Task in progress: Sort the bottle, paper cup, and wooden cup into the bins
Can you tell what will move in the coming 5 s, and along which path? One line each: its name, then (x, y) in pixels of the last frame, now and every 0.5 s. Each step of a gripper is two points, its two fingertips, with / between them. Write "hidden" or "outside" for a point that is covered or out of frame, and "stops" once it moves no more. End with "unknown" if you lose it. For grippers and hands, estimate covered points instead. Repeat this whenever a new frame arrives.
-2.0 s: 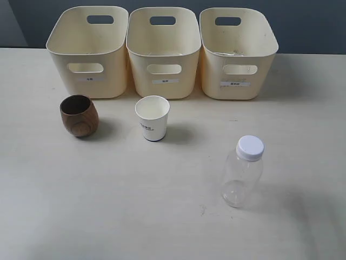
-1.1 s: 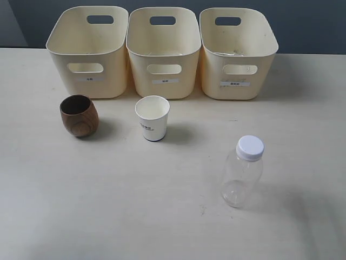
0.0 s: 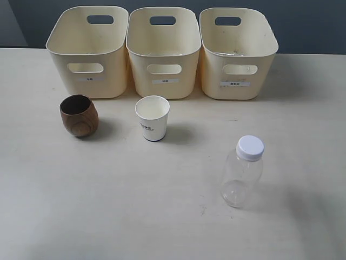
robot's right gripper: outside outside outside (316, 161)/(337, 133) (264, 137)/(303, 109) (216, 128)/(251, 107) (219, 141)/(253, 123) (220, 148)/(254, 131) (221, 152)/(255, 136) (223, 153)/(257, 138) (229, 150)/(252, 141)

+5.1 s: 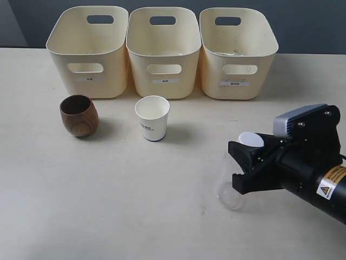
clear plastic bottle with white cap: (240, 171) (242, 112) (248, 24) (252, 26) (249, 27) (236, 37) (233, 44) stops
robot's right gripper: (229, 147)/(252, 138) (240, 91)/(264, 89) outside outside outside outside (221, 12)/(252, 14) (182, 70)/(210, 69) (158, 91)/(186, 91) (162, 97)/(189, 98) (165, 103)/(192, 105)

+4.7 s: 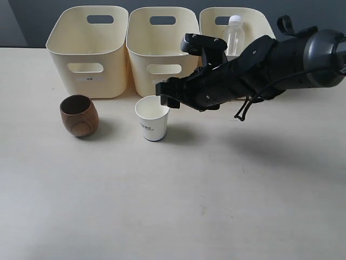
white paper cup: (152, 118) (152, 118) (152, 118) (152, 111) (150, 100) (149, 89) (152, 71) (158, 46) (163, 22) (167, 41) (169, 60)
robot's right gripper: (163, 100)/(190, 102) (164, 100)/(188, 103) (147, 98)/(171, 100) (148, 105)/(172, 107) (153, 112)/(167, 114) (159, 107)/(160, 107) (170, 31)/(170, 31) (188, 1)/(189, 1) (177, 12)/(177, 12) (159, 18)/(189, 17) (152, 25)/(183, 24)

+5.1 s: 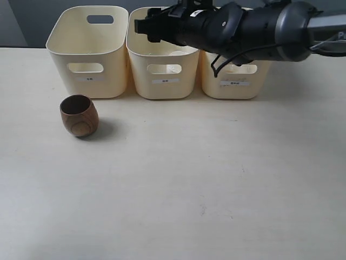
robot's right gripper: (147, 24)/(179, 23) (124, 56)/(155, 55) (76, 78)/(113, 77) (70, 107)/(106, 107) (61, 104)/(96, 105) (63, 113)/(97, 115) (61, 112)/(94, 114) (71, 104)/(102, 107) (73, 100)/(105, 103) stops

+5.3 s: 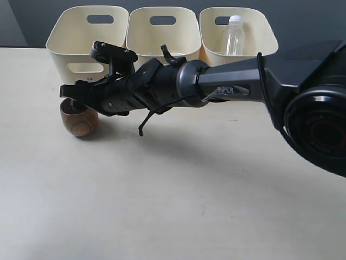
brown wooden cup: (79, 115) (80, 116) (76, 117) (66, 92) (67, 31) (78, 25) (87, 32) (95, 40) (99, 44) stops
robot's right gripper: (73, 100)/(104, 104) (73, 108)/(103, 112) (79, 113)/(102, 116) (83, 102)/(87, 103) (84, 32)/(88, 33) (98, 22)/(102, 23) (76, 25)/(106, 30) (59, 15)/(91, 17) (29, 5)/outside outside outside

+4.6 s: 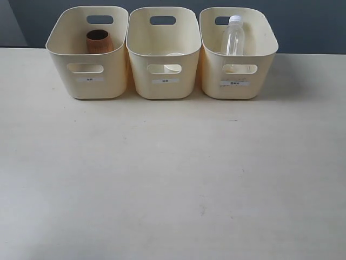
robot's right gripper: outside outside outside outside outside (344, 159)/outside (344, 159)/outside (338, 155)/outside outside outside outside

